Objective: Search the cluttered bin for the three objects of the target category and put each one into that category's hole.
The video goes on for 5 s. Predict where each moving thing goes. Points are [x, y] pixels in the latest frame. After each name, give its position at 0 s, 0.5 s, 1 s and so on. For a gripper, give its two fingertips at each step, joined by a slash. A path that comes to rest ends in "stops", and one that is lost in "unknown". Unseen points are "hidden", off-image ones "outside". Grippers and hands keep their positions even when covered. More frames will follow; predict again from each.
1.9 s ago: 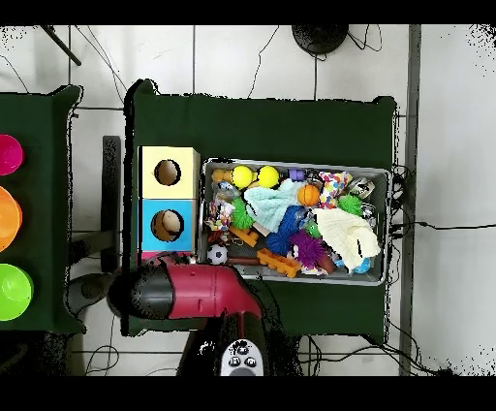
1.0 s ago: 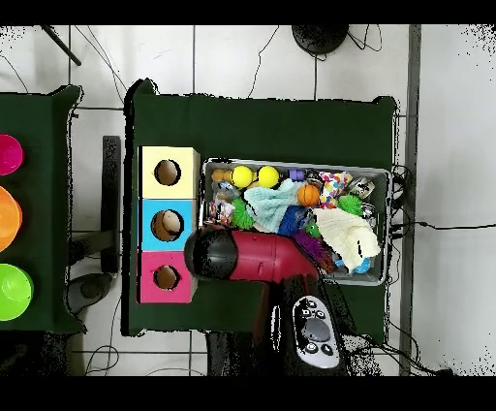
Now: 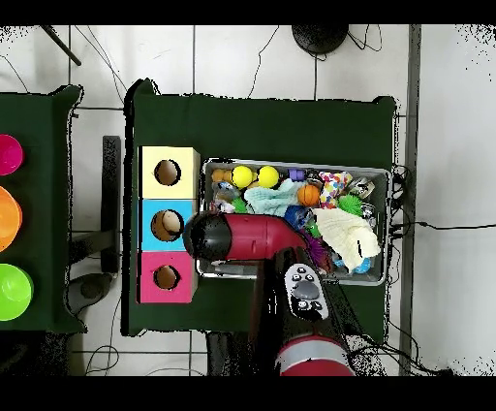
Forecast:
gripper: [210, 222]/[225, 220] [202, 198]/[217, 196] [201, 190]/[216, 187] [202, 188]/[217, 186] [202, 187]/[217, 184] [207, 184]/[222, 181] [213, 174]/[228, 171] [214, 172]/[229, 169] [214, 178]/[229, 175] stops

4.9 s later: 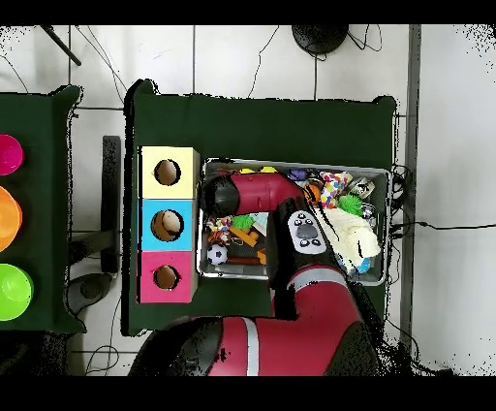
small brown teddy bear: [224, 176] [224, 176] [224, 176] [224, 176] [224, 176] [224, 176] [219, 175] [212, 174] [205, 178] [200, 195] [201, 224]
gripper: [216, 180]/[230, 177] [217, 179]/[230, 175] [217, 178]/[230, 175] [217, 178]/[230, 174] [220, 177]/[220, 177] [220, 177]/[220, 177] [216, 179]/[217, 179] [212, 178]/[212, 178] [203, 177]/[203, 177] [196, 195]/[196, 195] [193, 222]/[194, 222]

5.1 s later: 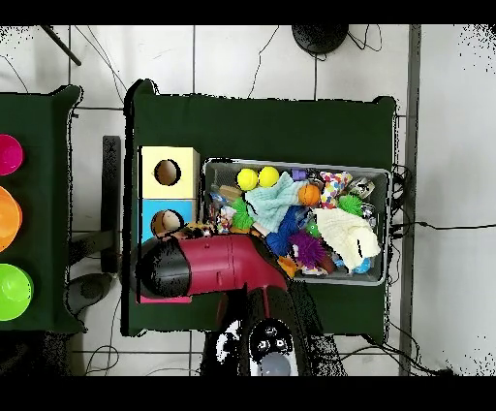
small brown teddy bear: [201, 230] [195, 250] [177, 268] [170, 266] [171, 260] [171, 260] [171, 261] [170, 262] [168, 270] [168, 274] [167, 275]
gripper: [193, 235]/[194, 235] [188, 255]/[188, 255] [169, 273]/[170, 273] [164, 270]/[164, 269] [166, 264]/[166, 264] [166, 265]/[166, 265] [166, 265]/[166, 265] [164, 267]/[164, 267] [163, 276]/[163, 276] [163, 280]/[163, 280] [161, 281]/[161, 281]

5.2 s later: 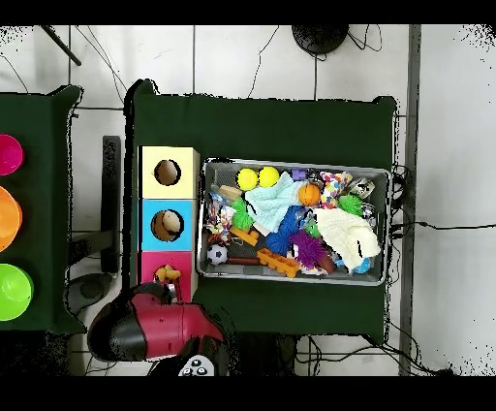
gripper: [163, 279]/[163, 279] [169, 276]/[169, 276] [164, 272]/[174, 270] [162, 276]/[174, 274] [153, 301]/[170, 298] [150, 302]/[168, 299] [176, 256]/[193, 255] [198, 241]/[215, 241] [213, 238]/[229, 237] [222, 237]/[236, 235] [218, 246]/[232, 243]

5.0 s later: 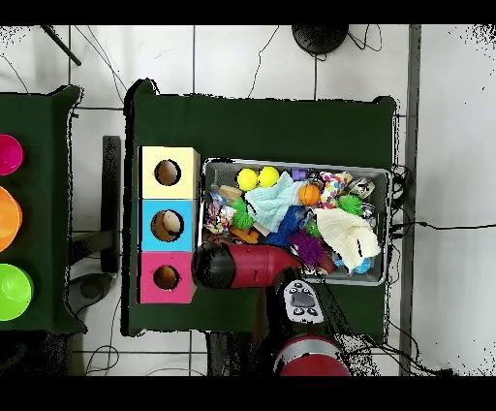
gripper: [218, 246]/[232, 244] [218, 244]/[232, 241] [221, 236]/[232, 234] [228, 234]/[228, 234] [237, 218]/[237, 218] [248, 197]/[248, 197] [260, 186]/[260, 186] [269, 190]/[269, 190] [270, 190]/[270, 190] [278, 191]/[278, 191] [276, 194]/[276, 194]

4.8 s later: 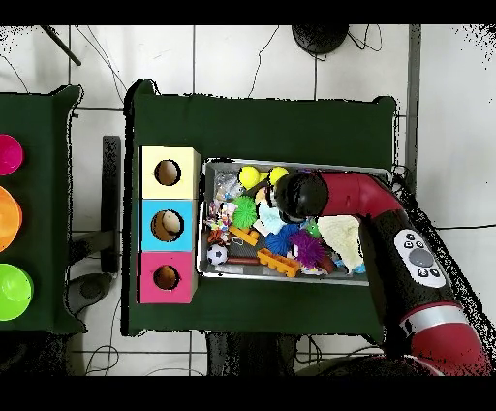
gripper: [281, 193]/[281, 193] [262, 199]/[262, 199] [223, 219]/[223, 219] [212, 230]/[212, 230] [220, 232]/[220, 232] [226, 232]/[226, 232] [226, 235]/[226, 235] [229, 233]/[229, 233] [229, 226]/[229, 226] [238, 223]/[238, 223] [251, 222]/[251, 222]

